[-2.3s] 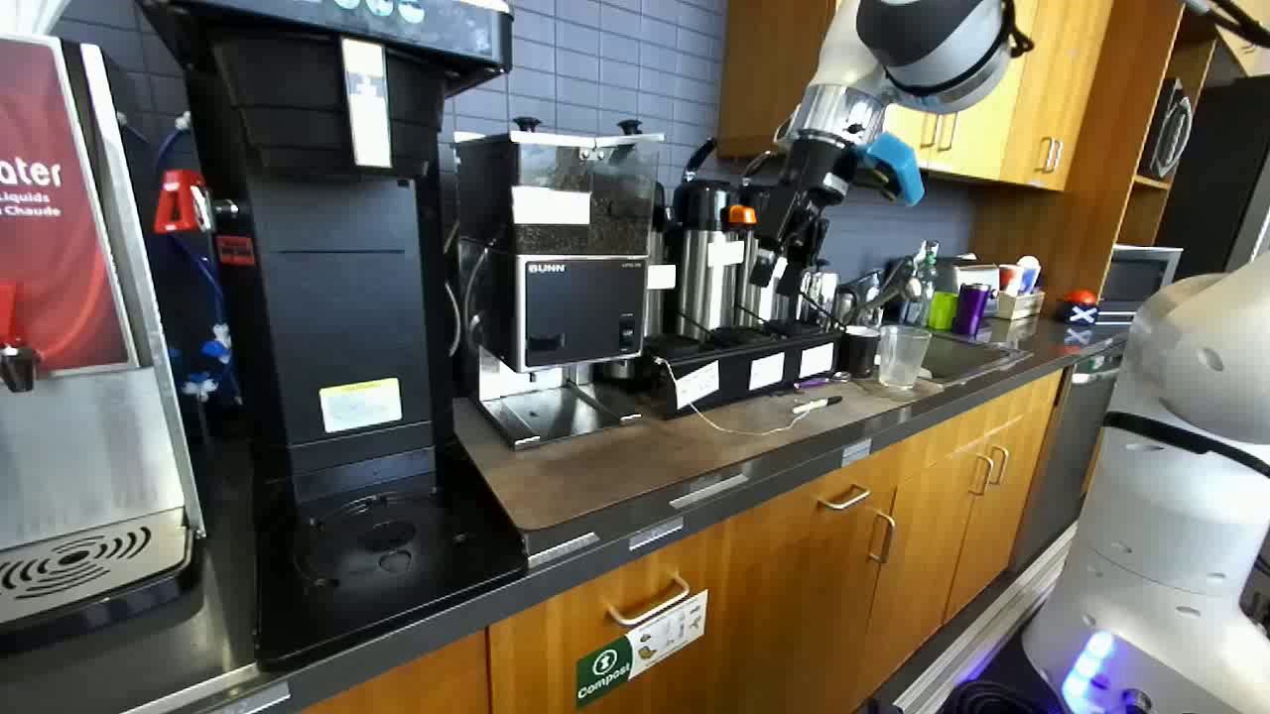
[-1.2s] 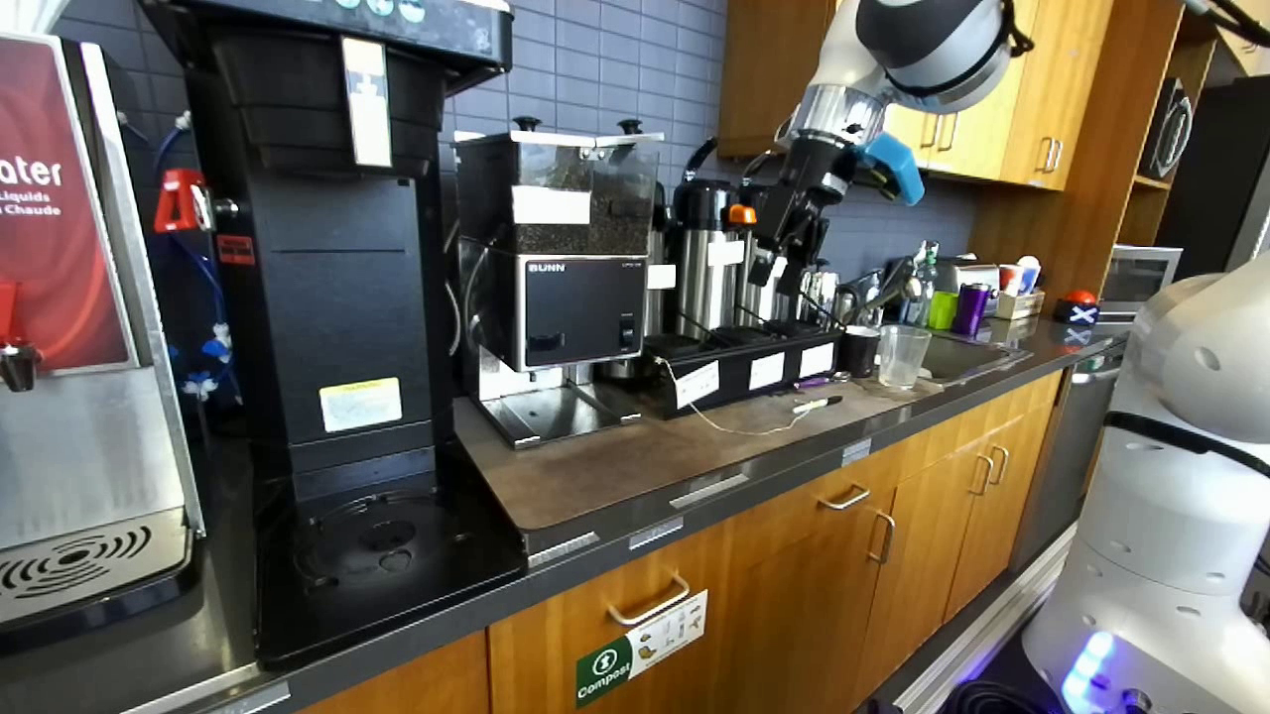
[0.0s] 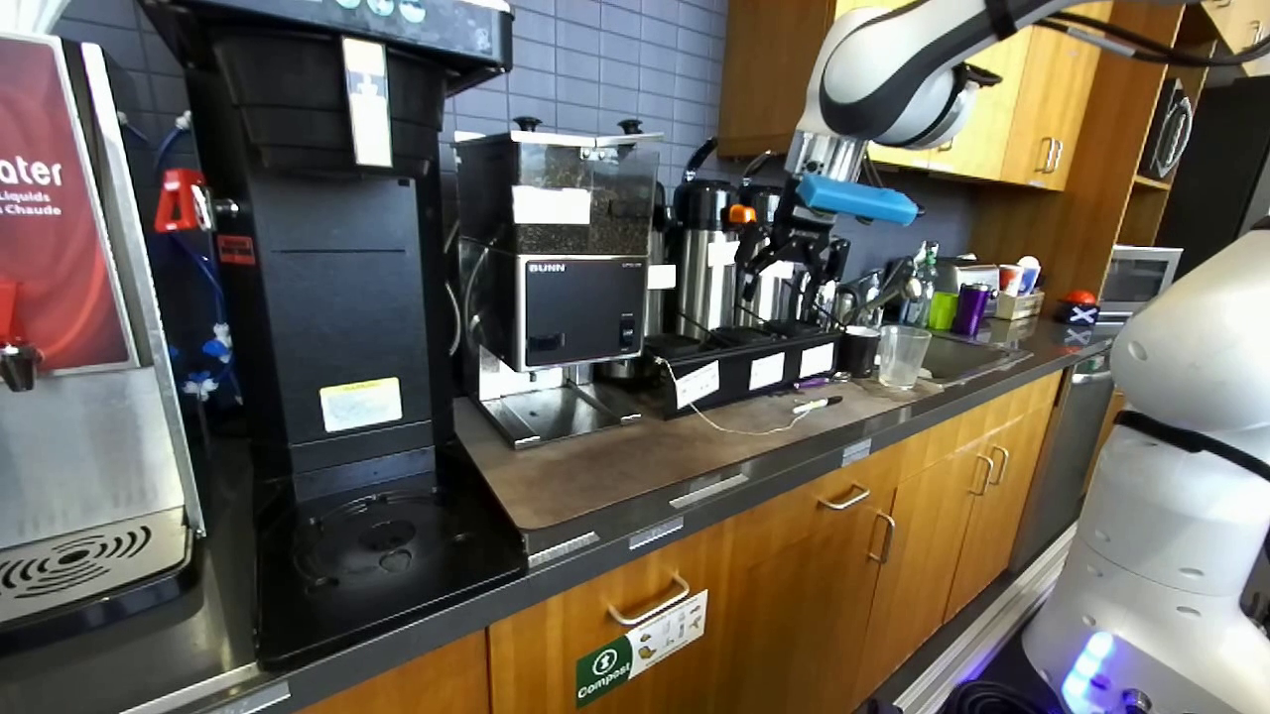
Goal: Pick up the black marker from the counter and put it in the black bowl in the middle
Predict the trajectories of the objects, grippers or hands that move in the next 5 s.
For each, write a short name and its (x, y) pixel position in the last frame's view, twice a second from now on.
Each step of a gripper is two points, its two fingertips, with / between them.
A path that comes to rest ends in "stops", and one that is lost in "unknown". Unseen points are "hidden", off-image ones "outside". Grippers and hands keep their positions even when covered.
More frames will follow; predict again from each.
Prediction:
gripper: (802, 308)/(748, 301) (817, 321)/(759, 311) (813, 323)/(758, 307) (821, 334)/(769, 318) (823, 350)/(775, 333) (828, 366)/(784, 348) (836, 380)/(793, 362) (832, 393)/(790, 376) (832, 402)/(791, 385) (829, 411)/(789, 395) (828, 415)/(789, 399)

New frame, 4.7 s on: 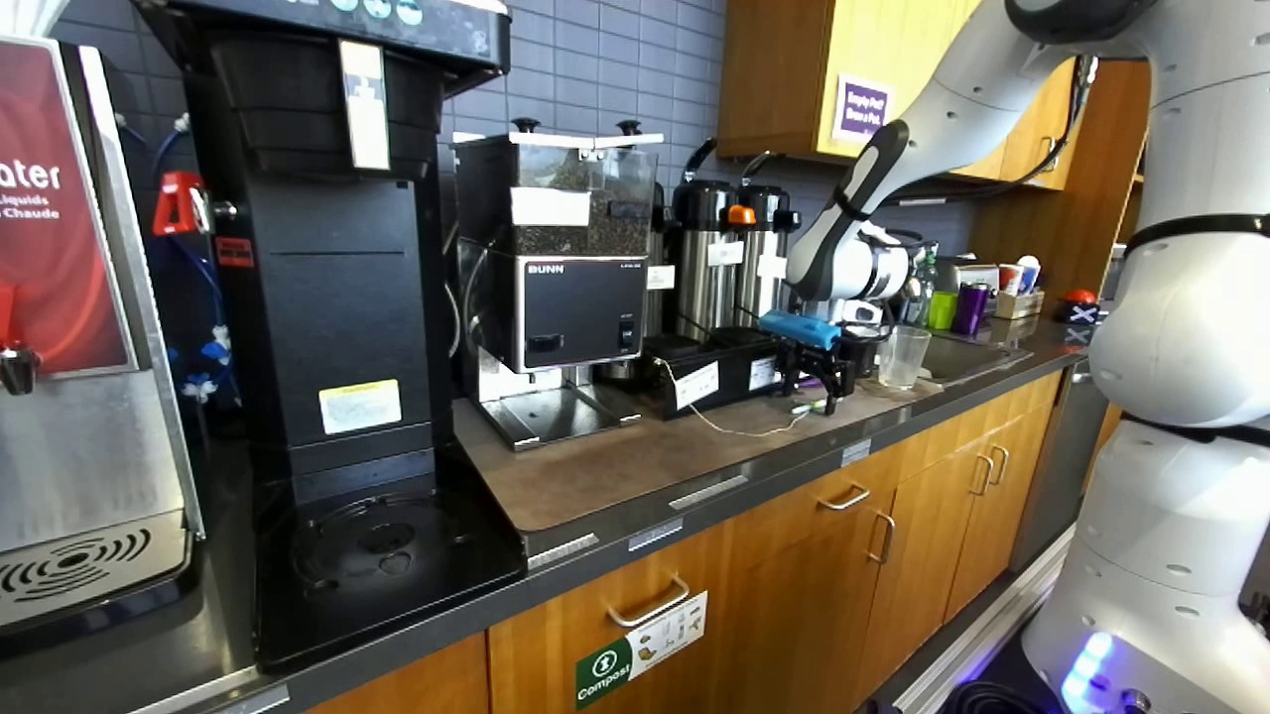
black marker with white barrel on a string: (816, 405) (816, 405) (816, 405) (812, 403) (807, 401) (800, 392) (793, 383) (786, 365) (785, 353) (774, 333) (754, 303)
gripper: (828, 414)/(789, 398) (828, 415)/(789, 399) (825, 414)/(795, 401) (815, 408)/(808, 405) (807, 407)/(802, 405) (793, 397)/(788, 395) (793, 385)/(787, 383) (787, 367)/(779, 365) (786, 352)/(779, 352) (778, 335)/(772, 336) (758, 302)/(753, 304)

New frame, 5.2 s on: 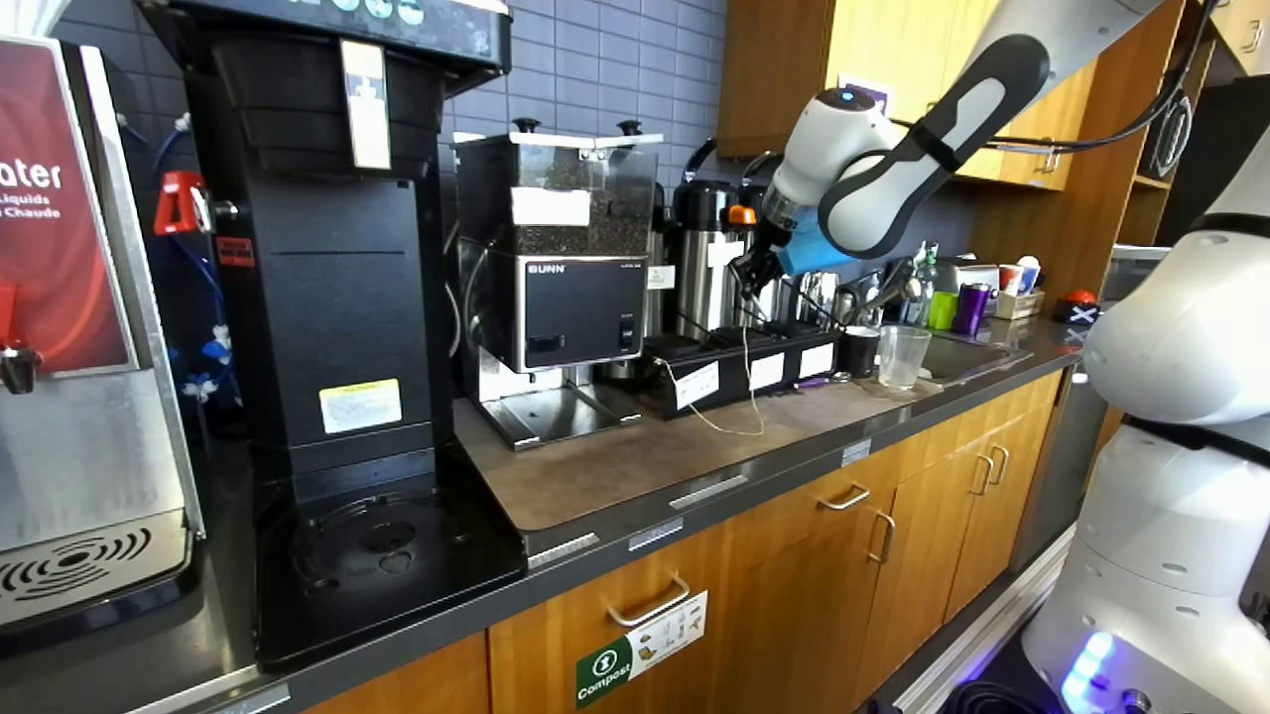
black marker with white barrel on a string: (746, 292) (748, 289) (750, 278) (749, 276) (745, 285) (742, 304) (738, 317) (736, 320) (736, 327) (736, 333) hidden
gripper: (751, 295)/(746, 297) (749, 295)/(743, 296) (755, 280)/(750, 281) (748, 274)/(743, 275) (744, 278)/(739, 279) (743, 299)/(737, 300) (736, 310)/(731, 312) (735, 312)/(729, 313) (742, 312)/(724, 315) (753, 307)/(715, 312) (751, 294)/(711, 299)

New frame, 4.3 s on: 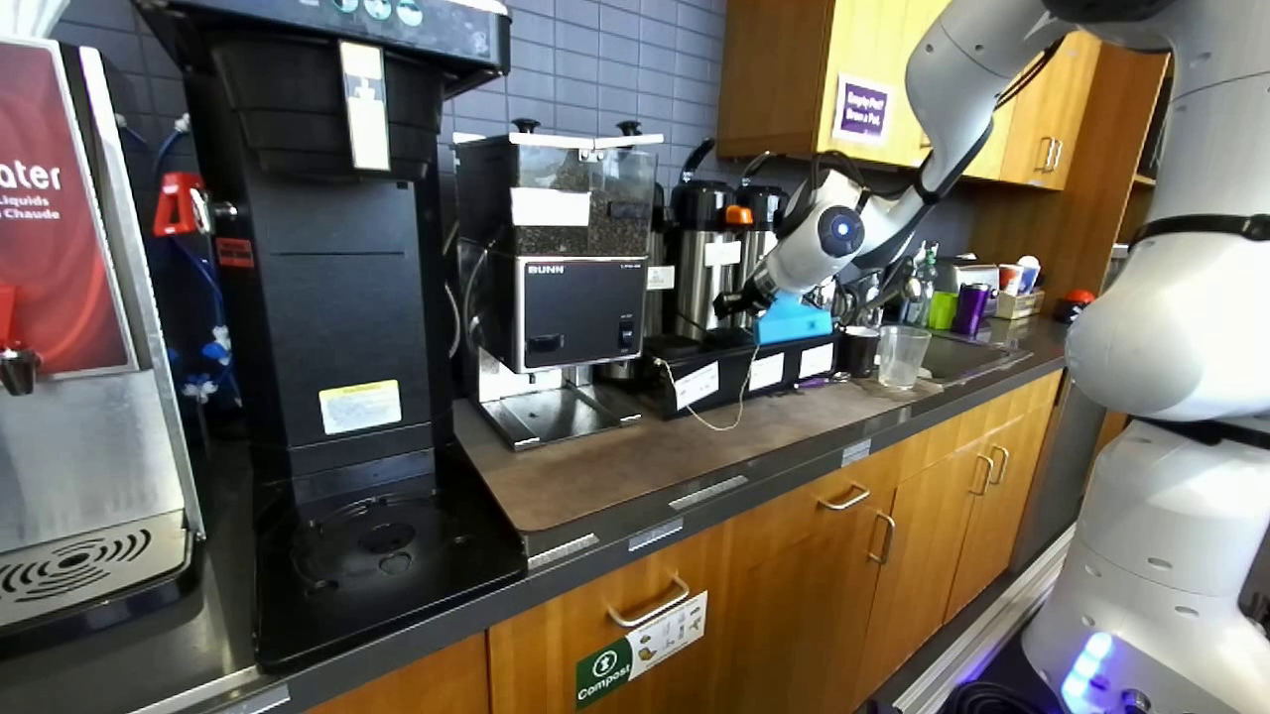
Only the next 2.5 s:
gripper: (747, 311)/(719, 315) (752, 298)/(713, 303) (758, 302)/(717, 305) (816, 372)/(776, 375) (812, 420)/(771, 421) (816, 441)/(769, 438)

